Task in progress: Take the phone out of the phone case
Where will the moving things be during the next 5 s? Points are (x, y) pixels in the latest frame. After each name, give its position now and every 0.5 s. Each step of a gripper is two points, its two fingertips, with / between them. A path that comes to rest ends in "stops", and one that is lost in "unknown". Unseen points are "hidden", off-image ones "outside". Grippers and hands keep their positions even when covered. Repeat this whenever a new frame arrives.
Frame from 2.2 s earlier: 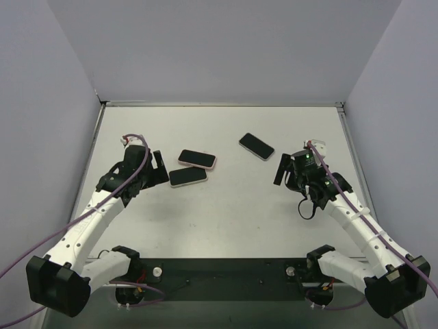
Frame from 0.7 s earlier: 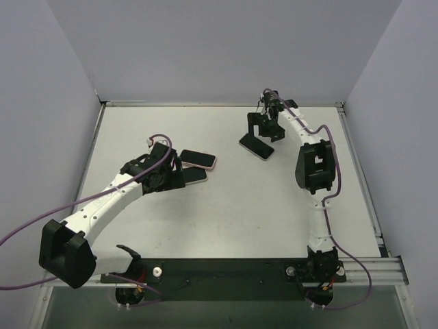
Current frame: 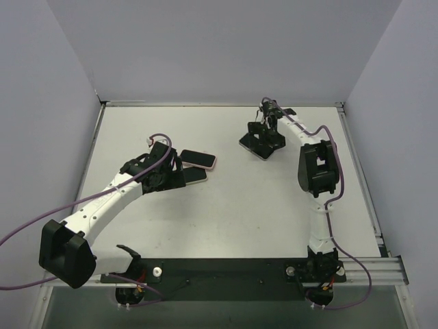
black phone: (257, 146) (257, 146) (254, 147) (253, 148) (252, 161) (246, 184) (240, 190) (237, 179) (229, 152) (229, 149) (229, 148)
clear phone case: (257, 146) (257, 146) (254, 147) (253, 148) (252, 161) (246, 184) (240, 190) (237, 179) (229, 152) (229, 149) (229, 148)
robot's left gripper: (157, 188)/(181, 184) (157, 187)/(180, 183) (159, 187)/(182, 184) (159, 188)/(182, 184) (182, 187)/(201, 179) (216, 191)/(231, 179) (230, 191)/(241, 183) (238, 184)/(239, 183) (226, 145)/(226, 143) stops
robot's right gripper: (252, 150)/(274, 150) (253, 142)/(274, 145) (248, 155)/(269, 154) (247, 159)/(263, 156) (249, 172)/(265, 173) (240, 193)/(255, 198) (233, 200)/(249, 204) (235, 193)/(256, 198) (252, 163)/(265, 170) (246, 160)/(248, 163) (242, 159)/(243, 161)

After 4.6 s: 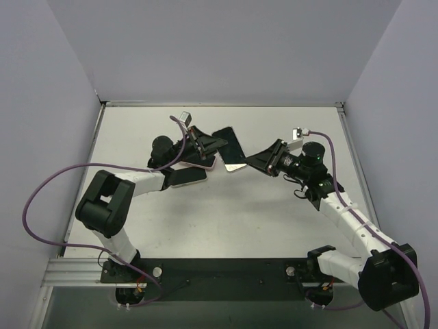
black phone: (229, 149) (229, 147) (228, 146) (226, 141) (222, 129) (219, 116) (216, 109) (214, 115) (217, 124) (225, 134) (227, 136)
clear phone case: (229, 149) (229, 147) (228, 146) (226, 141) (222, 129) (219, 116) (216, 109) (214, 115) (217, 124) (225, 134) (227, 136)
robot's left gripper: (227, 143)/(227, 142) (227, 142)/(226, 140) (226, 141)/(226, 140) (222, 134)/(221, 133) (221, 122)/(221, 121) (217, 107)/(216, 106) (210, 102)/(209, 101) (215, 121)/(214, 120) (211, 117)/(210, 116) (221, 128)/(220, 127) (223, 129)/(223, 128)
robot's right gripper: (246, 159)/(247, 160) (242, 159)/(242, 160) (243, 155)/(243, 157) (241, 146)/(240, 148) (244, 134)/(241, 136) (242, 114)/(240, 117) (239, 104)/(236, 107) (254, 133)/(253, 136) (261, 136)/(258, 147) (253, 137)/(252, 146) (249, 140)/(248, 143)

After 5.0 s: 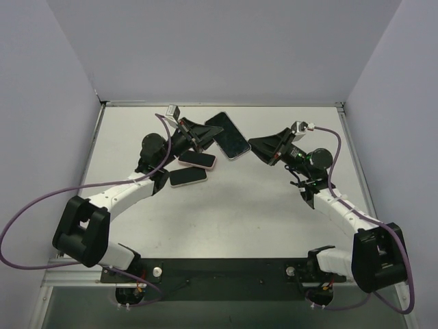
black phone: (227, 136) (228, 127) (228, 118) (237, 143) (245, 167) (245, 167) (246, 167) (243, 162) (242, 156) (240, 152) (236, 151)
clear phone case: (227, 136) (228, 127) (228, 118) (237, 143) (245, 167) (245, 167) (246, 167) (243, 162) (242, 156) (240, 152) (236, 151)
robot's left gripper: (223, 129)/(223, 128) (223, 128)/(223, 126) (225, 109)/(223, 108) (234, 132)/(233, 131) (246, 158)/(246, 157) (247, 159)/(247, 159) (247, 157)/(247, 157) (244, 154)/(244, 153) (242, 148)/(242, 147) (242, 142)/(242, 142) (237, 142)/(237, 142)
robot's right gripper: (249, 140)/(247, 143) (248, 140)/(247, 141) (232, 157)/(232, 158) (261, 129)/(265, 139) (254, 137)/(259, 144) (254, 140)/(254, 142) (254, 140)/(254, 141) (249, 136)/(247, 138) (246, 128)/(244, 130) (248, 121)/(245, 123) (245, 121)/(241, 123)

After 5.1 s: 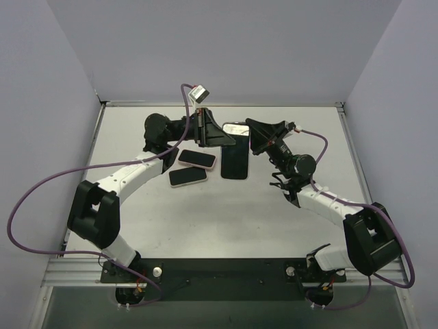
black phone: (235, 151) (235, 147) (233, 135) (232, 132) (232, 129) (232, 137) (231, 145) (230, 149) (224, 145) (228, 152) (242, 177)
clear phone case: (235, 151) (235, 147) (233, 135) (232, 132) (232, 129) (232, 137) (231, 145) (230, 149) (224, 145) (228, 152) (243, 177)
robot's left gripper: (237, 141)/(236, 141) (236, 137)/(235, 137) (233, 124)/(232, 124) (233, 122)/(232, 122) (232, 118)/(231, 118) (233, 125)/(232, 125) (233, 136)/(232, 136) (233, 138)/(232, 138) (231, 137)/(231, 137) (235, 143)/(235, 143) (238, 153)/(240, 147)
robot's right gripper: (244, 120)/(241, 122) (244, 115)/(240, 118) (239, 99)/(235, 102) (239, 97)/(234, 100) (238, 91)/(233, 93) (240, 107)/(236, 109) (242, 121)/(240, 123) (240, 127)/(240, 129) (233, 141)/(234, 143) (237, 152)/(237, 153) (250, 178)/(252, 179)

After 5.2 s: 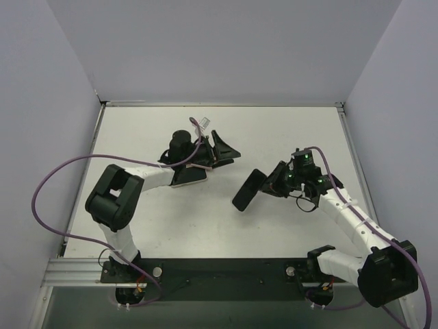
black phone: (249, 190) (253, 201) (252, 200) (243, 189) (234, 177) (210, 161) (176, 168) (142, 176) (120, 181) stops
clear phone case: (250, 191) (255, 202) (257, 202) (261, 197) (264, 192) (272, 184) (285, 177) (298, 171) (306, 167) stops
robot's left gripper: (233, 160)/(240, 154) (241, 185)/(259, 189) (241, 196)/(257, 203) (244, 197)/(258, 204) (248, 199)/(249, 199) (189, 143)/(190, 142) (129, 161)/(130, 161) (115, 175)/(123, 175) (124, 168)/(145, 163) (145, 182)/(166, 174) (148, 186)/(168, 178)
robot's right gripper: (258, 187)/(260, 189) (261, 198)/(263, 199) (263, 200)/(265, 201) (263, 201)/(265, 202) (265, 201)/(267, 203) (286, 170)/(288, 171) (310, 155)/(320, 170) (292, 138)/(310, 150) (218, 158)/(238, 152) (202, 162)/(218, 149) (198, 169)/(212, 156)

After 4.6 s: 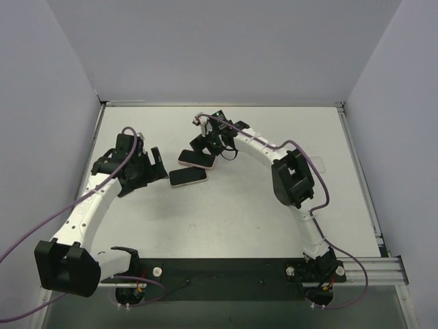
phone in pink case: (197, 159) (197, 159) (202, 163) (214, 173) (225, 182) (227, 185) (229, 176) (229, 163) (229, 153) (228, 150) (224, 142)
robot's left gripper: (146, 184)/(167, 177) (148, 187)/(169, 180) (159, 183)/(177, 174) (193, 182)/(205, 169) (209, 191)/(220, 178) (222, 185)/(225, 182) (231, 176)/(232, 175) (229, 157)/(230, 156) (228, 148)/(229, 146) (228, 145)/(228, 144) (225, 139)/(224, 138)
robot's right gripper: (200, 163)/(215, 150) (199, 168)/(212, 157) (204, 170)/(217, 162) (214, 178)/(231, 177) (220, 188)/(237, 189) (223, 192)/(240, 193) (231, 186)/(247, 189) (245, 171)/(261, 175) (244, 164)/(250, 170) (242, 161)/(242, 162) (241, 154)/(240, 156)

